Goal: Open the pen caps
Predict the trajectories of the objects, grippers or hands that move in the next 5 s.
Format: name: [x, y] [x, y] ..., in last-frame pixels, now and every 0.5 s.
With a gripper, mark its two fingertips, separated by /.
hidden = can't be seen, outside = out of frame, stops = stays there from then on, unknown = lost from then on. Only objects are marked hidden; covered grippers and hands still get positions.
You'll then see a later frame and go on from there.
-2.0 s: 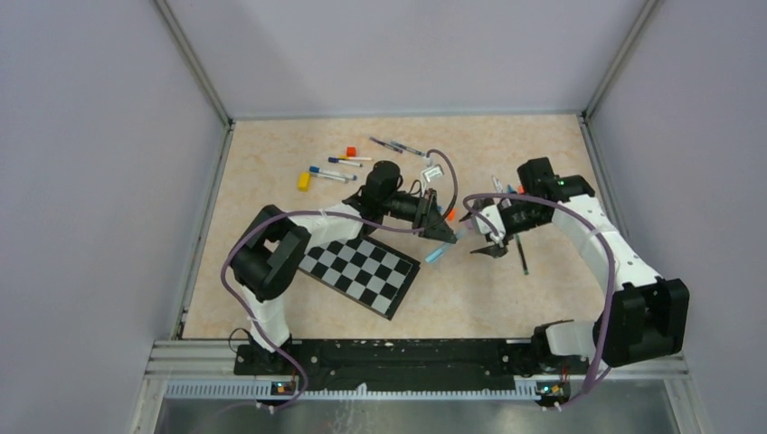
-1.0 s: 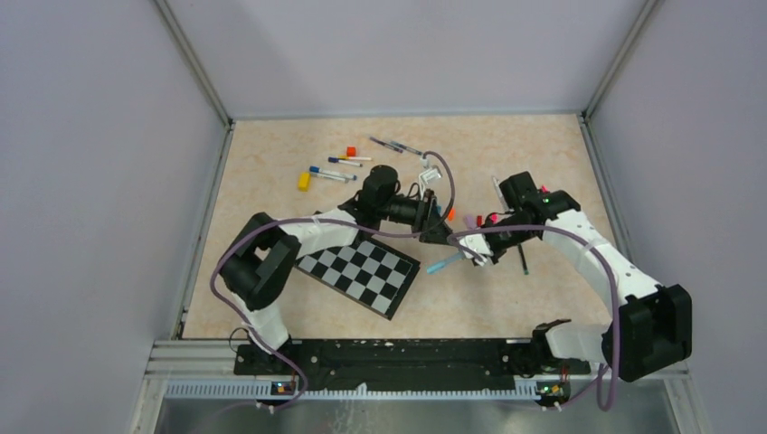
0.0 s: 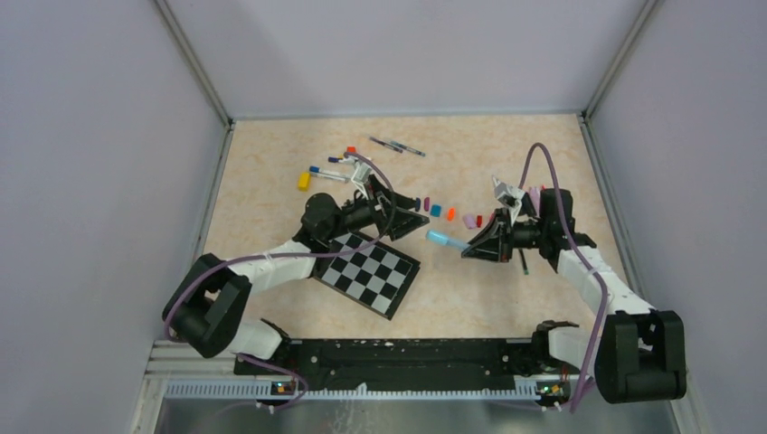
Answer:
light blue highlighter: [458, 245] [457, 237] [455, 236] [455, 236] [464, 233] [490, 228] [523, 231] [530, 238] [530, 245] stops
light blue highlighter cap: [436, 237] [436, 229] [436, 225] [436, 225] [392, 177] [413, 226] hidden hidden hidden [448, 270] [447, 271]
robot's left gripper: [418, 203]/[428, 217] [433, 217]/[441, 229] [442, 226]/[445, 232] [443, 228]/[444, 229] [398, 174]/[399, 176] [416, 227]/[418, 229] [452, 266]/[455, 268] [447, 269]/[450, 272] [445, 269]/[450, 272] [444, 261]/[453, 268] [440, 248]/[449, 257]
robot's right gripper: [462, 251]/[462, 249] [461, 244]/[461, 243] [461, 242]/[461, 241] [463, 244]/[462, 243] [471, 242]/[471, 240] [498, 236]/[498, 235] [530, 240]/[531, 240] [542, 249]/[543, 249] [535, 256]/[541, 255] stops

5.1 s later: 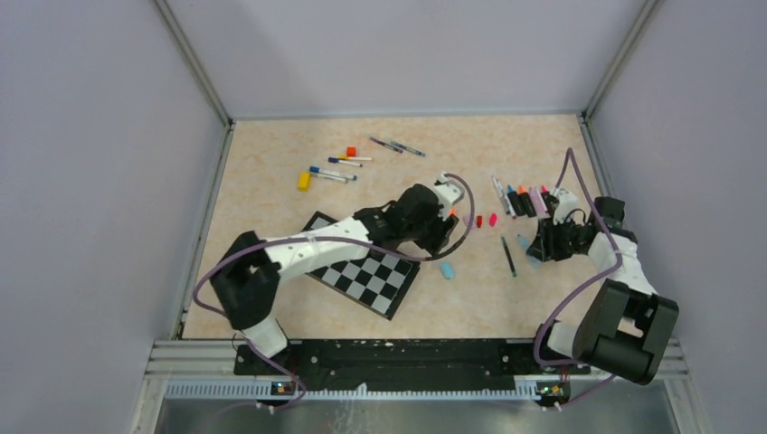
thin blue pen: [407, 149] [407, 149] [407, 149] [407, 149] [407, 149] [407, 148] [407, 148] [404, 158] [391, 177] [393, 195] [388, 198]
thin purple pen: [386, 145] [386, 145] [386, 145] [386, 145] [386, 145] [386, 145] [386, 145] [380, 150] [363, 162] stops
clear pen cap: [392, 141] [392, 141] [392, 141] [392, 141] [392, 141] [392, 141] [393, 139] [390, 150] [376, 171] [377, 188] [371, 189]
clear pen cap: [373, 139] [373, 139] [373, 139] [373, 139] [373, 139] [373, 139] [373, 139] [369, 141] [360, 148] stops
robot's left gripper: [432, 230]/[447, 243] [364, 183]/[394, 193] [367, 175]/[392, 173] [350, 183]/[374, 179] [327, 192]/[354, 190] [325, 191]/[353, 190] [325, 191]/[353, 190] [324, 189]/[352, 188] [321, 192]/[348, 191] [323, 200]/[349, 198] [340, 214]/[355, 201]
robot's right gripper: [528, 251]/[538, 248] [520, 225]/[529, 220] [513, 228]/[521, 222] [465, 192]/[475, 174] [415, 159]/[425, 144] [413, 153]/[421, 145] [414, 154]/[415, 153] [413, 165]/[414, 164] [400, 184]/[401, 184] [403, 202]/[404, 201] [397, 204]/[398, 203]

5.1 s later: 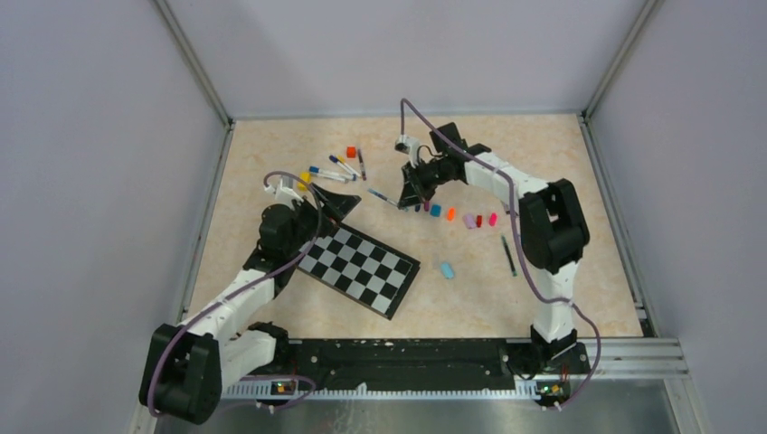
thin blue pen: [386, 199] [380, 207] [375, 215] [387, 219] [409, 231] [426, 242] [492, 228] [546, 242] [549, 248] [542, 252] [536, 255]
clear pen cap: [369, 189] [362, 198] [357, 206] [370, 208] [389, 209] hidden hidden hidden hidden hidden hidden
robot's left gripper: [345, 212]/[358, 197] [351, 208]/[361, 191] [359, 198]/[360, 197] [379, 200]/[379, 200] [395, 199]/[395, 199] [344, 147]/[344, 147] [377, 189]/[377, 189] [420, 237]/[420, 237] [433, 249]/[434, 249] [445, 251]/[445, 252] [469, 261]/[469, 261]
robot's right gripper: [398, 207]/[398, 206] [391, 215]/[391, 214] [386, 220]/[386, 219] [391, 232]/[394, 220] [394, 226]/[394, 225] [408, 248]/[408, 248] [487, 226]/[487, 226] [543, 236]/[544, 235] [540, 249]/[541, 249] stops

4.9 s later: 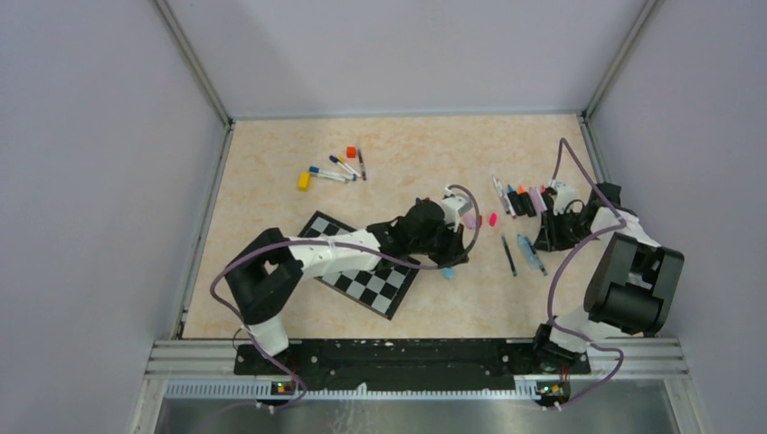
robot's left gripper: [466, 259]/[467, 259] [464, 265]/[465, 265] [457, 265]/[461, 269] [453, 259]/[460, 265] [421, 216]/[451, 234] [379, 186]/[410, 194] [357, 161]/[388, 159] [349, 158]/[372, 156] [362, 155]/[366, 155] [359, 163]/[363, 163] [363, 166]/[365, 166]

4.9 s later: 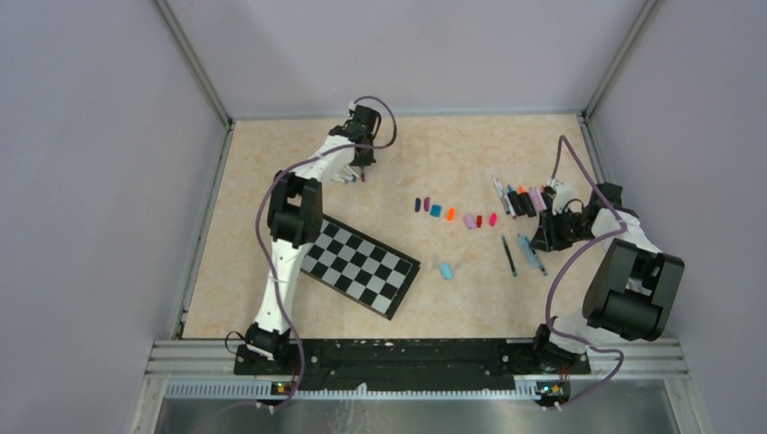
thin purple pen: [362, 164] [368, 167] [377, 175] [410, 184] [446, 194] [453, 194] [457, 198] [456, 209] [455, 229] stops
clear pen cap: hidden hidden [382, 158] [416, 163] [451, 170] [457, 169] [462, 173] [461, 183] [456, 204] stops
robot's left gripper: [362, 166]/[364, 166] [370, 169]/[370, 169] [381, 176]/[381, 176] [412, 188]/[412, 188] [449, 197]/[449, 197] [453, 196]/[453, 196] [457, 200]/[457, 200] [439, 190]/[454, 198] [438, 200]/[445, 207] [453, 203]/[460, 207] [460, 205]/[463, 206]
robot's right gripper: [531, 245]/[537, 243] [530, 244]/[536, 242] [530, 229]/[536, 226] [494, 221]/[499, 212] [456, 219]/[457, 212] [448, 218]/[448, 217] [445, 215]/[446, 215] [447, 231]/[447, 231] [450, 249]/[450, 248] stops

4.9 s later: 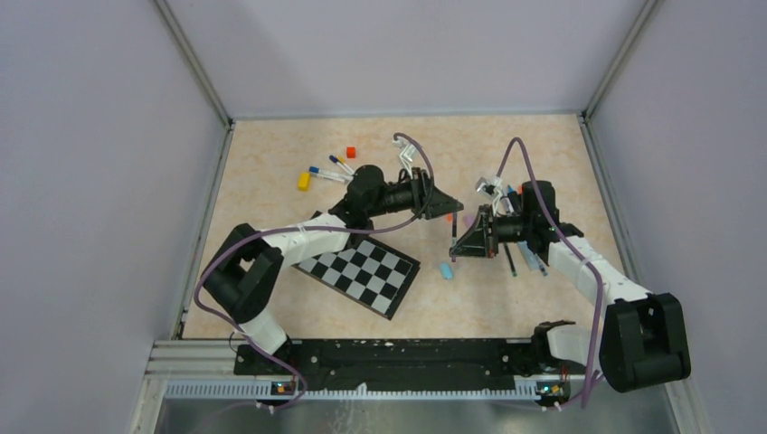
thin purple pen: [454, 231] [455, 231] [456, 231] [456, 227] [457, 239] [518, 231] [533, 238] [547, 246] [545, 252] stops
clear pen cap: [455, 206] [456, 205] [457, 205] [456, 198] [405, 114] [436, 207] hidden hidden hidden hidden hidden
robot's left gripper: [459, 203]/[463, 205] [464, 207]/[464, 207] [463, 206]/[464, 206] [458, 194]/[459, 194] [405, 107]/[405, 107] [436, 202]/[437, 203] [465, 261]/[466, 262] [472, 270]/[474, 271] [473, 273]/[474, 273] [473, 271]/[474, 272] [472, 264]/[477, 268]
robot's right gripper: [449, 251]/[449, 251] [449, 253]/[449, 251] [448, 242]/[449, 237] [446, 230]/[447, 229] [446, 239]/[446, 239] [513, 226]/[513, 226] [550, 251]/[551, 251] [546, 250]/[548, 250] [542, 251]/[546, 250] stops

